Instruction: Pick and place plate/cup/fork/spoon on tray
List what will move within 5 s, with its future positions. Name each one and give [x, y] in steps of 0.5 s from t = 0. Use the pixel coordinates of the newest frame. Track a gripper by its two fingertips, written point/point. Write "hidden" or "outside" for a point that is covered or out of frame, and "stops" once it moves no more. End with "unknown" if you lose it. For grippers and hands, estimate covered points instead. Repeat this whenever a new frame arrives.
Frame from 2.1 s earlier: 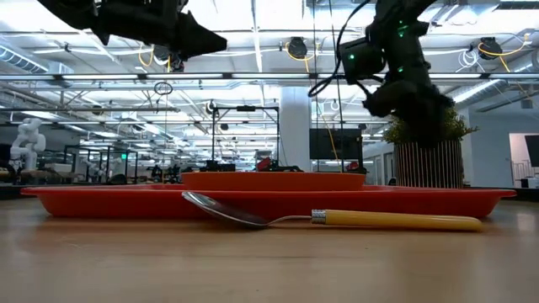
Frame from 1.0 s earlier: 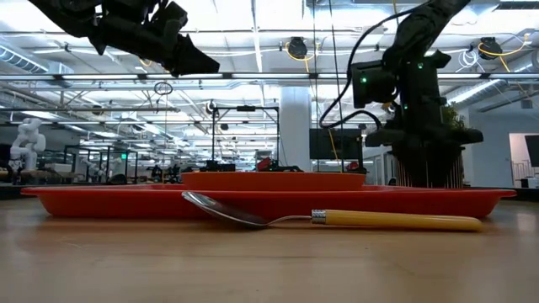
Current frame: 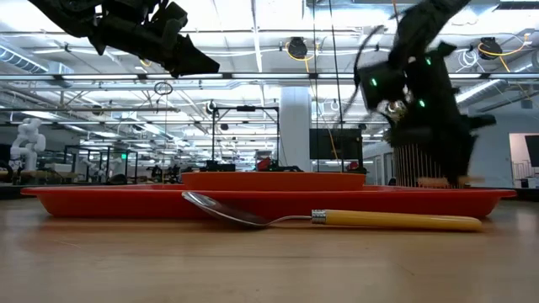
fork with orange handle: [455, 181] [396, 116] [414, 110] [422, 128] [417, 156] [406, 171] [398, 177] [401, 185] [375, 163] [317, 112] [262, 93]
robot's left gripper: [219, 69]/[219, 67] [218, 70]/[219, 67] [219, 69]/[220, 65] [221, 68]/[222, 62] [223, 62]/[224, 57] [222, 64]/[223, 59] [222, 64]/[223, 60] [222, 64]/[223, 60] [222, 64]/[223, 60] [219, 74]/[219, 70] [226, 54]/[227, 47]
robot's right gripper: [460, 183]/[462, 182] [387, 116]/[388, 116] [393, 104]/[388, 103] [422, 149]/[417, 149] [406, 168]/[401, 167] [402, 175]/[397, 174] [406, 186]/[400, 185] [405, 195]/[400, 194] [371, 163]/[366, 162] [301, 111]/[297, 109] [256, 92]/[254, 89]

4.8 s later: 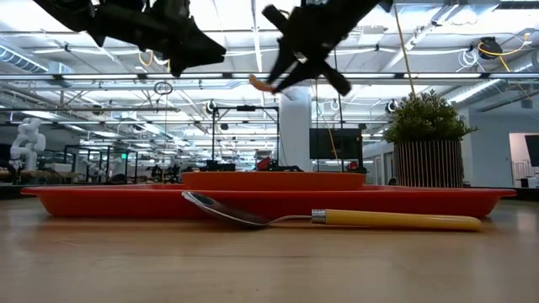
fork with orange handle: [269, 88] [246, 105] [210, 102] [187, 98] [179, 96] [172, 106] [156, 119] [145, 96] [138, 65] [126, 64] [129, 109]
robot's left gripper: [225, 58]/[226, 51] [223, 61]/[225, 56] [191, 41]/[194, 38] [186, 35]/[189, 32] [185, 40]/[188, 36] [185, 40]/[188, 36] [185, 39]/[188, 35] [185, 39]/[188, 36] [186, 37]/[189, 34] [179, 36]/[182, 33] [155, 27]/[158, 23]
robot's right gripper: [270, 92]/[267, 89] [246, 110]/[244, 106] [211, 110]/[209, 106] [182, 112]/[179, 108] [171, 87]/[168, 83] [165, 108]/[160, 103] [155, 118]/[150, 114] [143, 123]/[139, 118] [130, 60]/[128, 56] [118, 50]/[115, 46] [129, 139]/[125, 136]

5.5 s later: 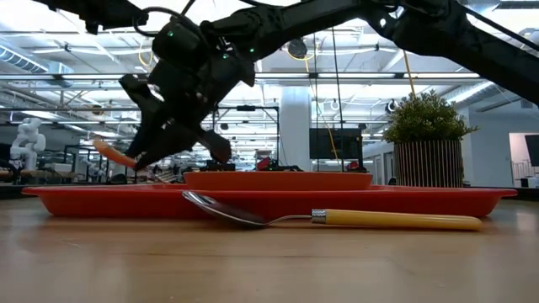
fork with orange handle: [135, 163] [163, 183] [173, 188] [179, 192] [179, 192] [179, 192] [179, 192] [179, 192] [179, 192] [179, 192] hidden
spoon with yellow handle: [332, 215] [332, 215] [332, 215] [332, 215] [332, 215] [332, 215] [332, 215] [332, 215] [332, 215] [310, 209] [257, 192]
orange plate: [278, 183] [283, 183] [300, 183] stops
robot's left gripper: [149, 24]/[151, 20] [149, 23]/[151, 19] [149, 24]/[151, 20] [149, 28]/[151, 24] [149, 30]/[150, 26] [150, 25]/[151, 20] [162, 18]/[165, 14] [172, 22]/[174, 18] [166, 47]/[167, 43] [162, 48]/[163, 44] [162, 48]/[163, 44]
robot's right gripper: [131, 170]/[127, 167] [164, 194]/[159, 192] [177, 200]/[171, 198] [174, 200]/[151, 191] [164, 81]/[149, 74] [278, 99]/[281, 110] [378, 140]/[385, 151] [364, 164]/[360, 174] [367, 190]/[357, 193] [391, 226]/[378, 225] [361, 219]/[359, 219]

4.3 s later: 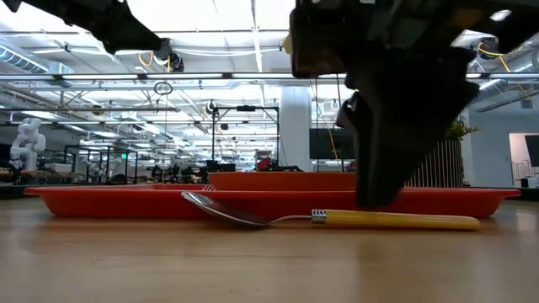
spoon with yellow handle: [332, 215] [278, 198] [224, 181] [244, 215] [248, 218] [238, 217] stops
robot's left gripper: [162, 49]/[163, 44] [162, 48]/[163, 44] [162, 48]/[163, 44] [162, 49]/[162, 45] [161, 50]/[162, 46] [161, 51]/[162, 46] [161, 51]/[162, 47] [161, 39]/[158, 33] [177, 20]/[168, 8] [206, 35]/[198, 19] [221, 110]/[213, 100]
robot's right gripper: [376, 204]/[365, 206] [381, 230]/[377, 229] [300, 153]/[300, 153] [309, 146]/[309, 146] [338, 213]/[334, 219] [353, 251]/[352, 251] [329, 237]/[329, 237] [289, 78]/[289, 78] [335, 16]/[332, 26] outside outside

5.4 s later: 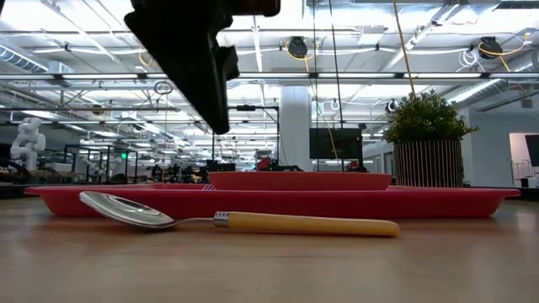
spoon with yellow handle: [239, 220] [239, 220] [240, 219] [242, 218] [212, 169] [144, 114] [115, 141] [115, 145] [137, 154] [151, 164] [149, 173]
robot's left gripper: [218, 130]/[210, 122] [206, 160]/[192, 154] [215, 221]/[202, 223] [220, 241]/[209, 247] [159, 202]/[154, 202] [134, 97]/[128, 97] [105, 137]/[99, 137] [120, 123]/[115, 123] [150, 145]/[146, 145] [144, 152]/[140, 152] [145, 179]/[141, 179]
robot's right gripper: outside outside outside outside outside outside outside outside [392, 21]/[395, 21] [393, 16]/[396, 15] [393, 15]/[396, 15]

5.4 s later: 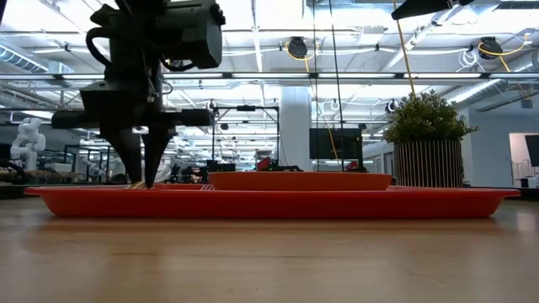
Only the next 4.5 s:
spoon with yellow handle: [147, 181] [135, 192] stops
robot's left gripper: [147, 186]/[139, 186] [166, 179]/[144, 181] [203, 110]/[205, 108] [264, 61]/[273, 52] [190, 96]/[199, 92] [178, 95]/[193, 85] [172, 120]/[191, 114] [142, 151]/[166, 149] [127, 169]/[153, 169] [122, 185]/[146, 188]
robot's right gripper: [393, 15]/[396, 15] [393, 15]/[396, 15] [391, 10]/[394, 12] [391, 11]/[394, 17] [376, 29]/[380, 34] [363, 39]/[369, 44] [364, 50]/[368, 55] [367, 54]/[369, 57] [369, 58]/[370, 60] [370, 59]/[372, 61]

